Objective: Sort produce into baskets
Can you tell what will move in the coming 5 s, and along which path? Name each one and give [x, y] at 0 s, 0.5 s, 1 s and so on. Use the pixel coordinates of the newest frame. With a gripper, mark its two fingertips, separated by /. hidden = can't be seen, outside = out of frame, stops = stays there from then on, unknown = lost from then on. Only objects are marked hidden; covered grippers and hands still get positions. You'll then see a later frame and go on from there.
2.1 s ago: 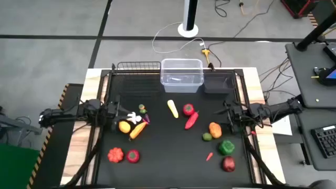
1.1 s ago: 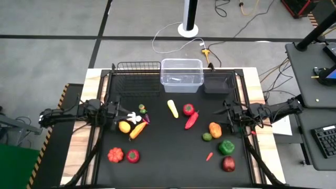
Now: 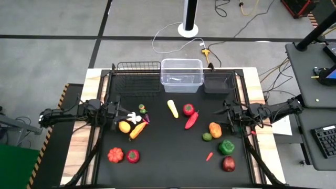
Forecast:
left gripper: [132, 117]/[132, 113] [132, 117]/[132, 113] [129, 113]/[130, 109] [122, 102]/[123, 99] [122, 98]/[123, 94] [133, 106]/[134, 102] [139, 126]/[141, 121] [138, 136]/[144, 129] [135, 136]/[145, 128] [135, 135]/[145, 128] [137, 134]/[145, 128]
right gripper: [213, 113]/[218, 124] [213, 113]/[218, 124] [213, 112]/[219, 122] [215, 107]/[218, 116] [211, 102]/[212, 110] [202, 102]/[202, 110] [198, 102]/[197, 110] stops

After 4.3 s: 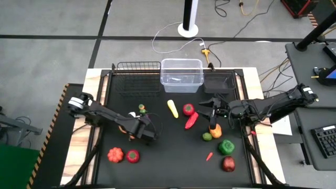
orange carrot: [138, 130] hidden hidden hidden hidden [147, 83] [139, 78] [136, 77] [137, 80] stops
left gripper: [134, 135]/[145, 128] [136, 134]/[145, 128] [138, 133]/[144, 128] [141, 128]/[144, 123] [146, 106]/[145, 99] [148, 87]/[145, 80] [141, 83]/[138, 75] [138, 82]/[133, 73] [140, 85]/[134, 73] [140, 94]/[137, 80] [134, 112]/[135, 98]
right gripper: [198, 103]/[197, 111] [198, 103]/[197, 111] [198, 103]/[197, 111] [198, 103]/[197, 111] [199, 99]/[198, 108] [200, 97]/[197, 105] [198, 97]/[195, 105] [197, 98]/[194, 106] [196, 98]/[192, 106] [188, 99]/[186, 108] [175, 101]/[174, 113]

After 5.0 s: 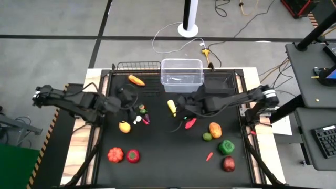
pale yellow corn cob: [173, 109] hidden hidden hidden hidden [166, 98] [170, 76] [160, 76] [150, 76] [146, 77] [148, 85]
left gripper: [134, 112]/[135, 98] [134, 115]/[136, 101] [135, 117]/[138, 104] [135, 120]/[139, 106] [135, 120]/[139, 106] [136, 120]/[140, 106] [135, 119]/[139, 105] [133, 113]/[134, 100] [130, 108]/[129, 95] [130, 108]/[129, 94] [133, 110]/[132, 97]
right gripper: [175, 101]/[174, 113] [173, 102]/[173, 114] [170, 103]/[172, 114] [168, 104]/[171, 114] [169, 105]/[169, 111] [167, 95]/[165, 102] [171, 73]/[168, 80] [162, 73]/[159, 80] [152, 73]/[150, 80] [148, 74]/[146, 81] [150, 73]/[148, 84]

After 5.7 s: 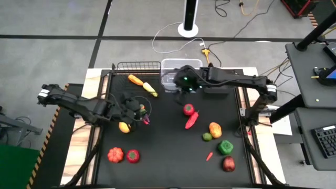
red tomato: [188, 109] [188, 109] [188, 109] [188, 109] [188, 109] [187, 109] [180, 106] [172, 99] [175, 87] [177, 75] [179, 68]
right gripper: [175, 79]/[173, 92] [183, 96]/[182, 109] [186, 102]/[186, 115] [186, 103]/[186, 115] [186, 104]/[186, 115] [185, 104]/[185, 114] [178, 101]/[178, 112] [171, 94]/[171, 105] [175, 82]/[173, 92] [179, 71]/[174, 79] [181, 64]/[175, 72]

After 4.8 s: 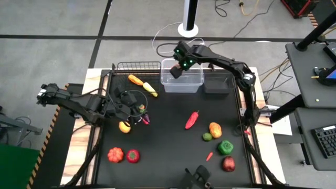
red tomato: [178, 67] [179, 69] [178, 71] [180, 75] [180, 75] [180, 75] [179, 75] [179, 75] [178, 76] stops
right gripper: [181, 64]/[175, 71] [182, 66]/[175, 74] [182, 67]/[175, 75] [183, 70]/[176, 78] [183, 70]/[176, 78] [183, 70]/[176, 78] [182, 71]/[175, 79] stops

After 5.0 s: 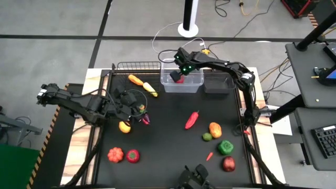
red tomato: [178, 78] [176, 78] [177, 79] [177, 80] [172, 89] [171, 88] [176, 88] [176, 86] [177, 87] [180, 88] [179, 89]
clear plastic bin: [182, 76] [182, 76] [182, 76] [182, 76] [181, 84] [181, 87] [181, 83] stops
left gripper: [139, 118]/[142, 104] [139, 118]/[142, 104] [139, 118]/[142, 104] [139, 118]/[142, 104] [139, 118]/[142, 105] [139, 119]/[142, 106] [139, 119]/[142, 106] [137, 123]/[141, 109] [135, 125]/[137, 111] [133, 125]/[134, 112] [134, 125]/[134, 111]
right gripper: [183, 69]/[173, 79] [183, 69]/[173, 79] [181, 72]/[172, 82] [179, 75]/[170, 85] [178, 78]/[170, 89] [180, 83]/[177, 96] [177, 81]/[174, 94] [177, 86]/[176, 98] [180, 90]/[180, 102] stops

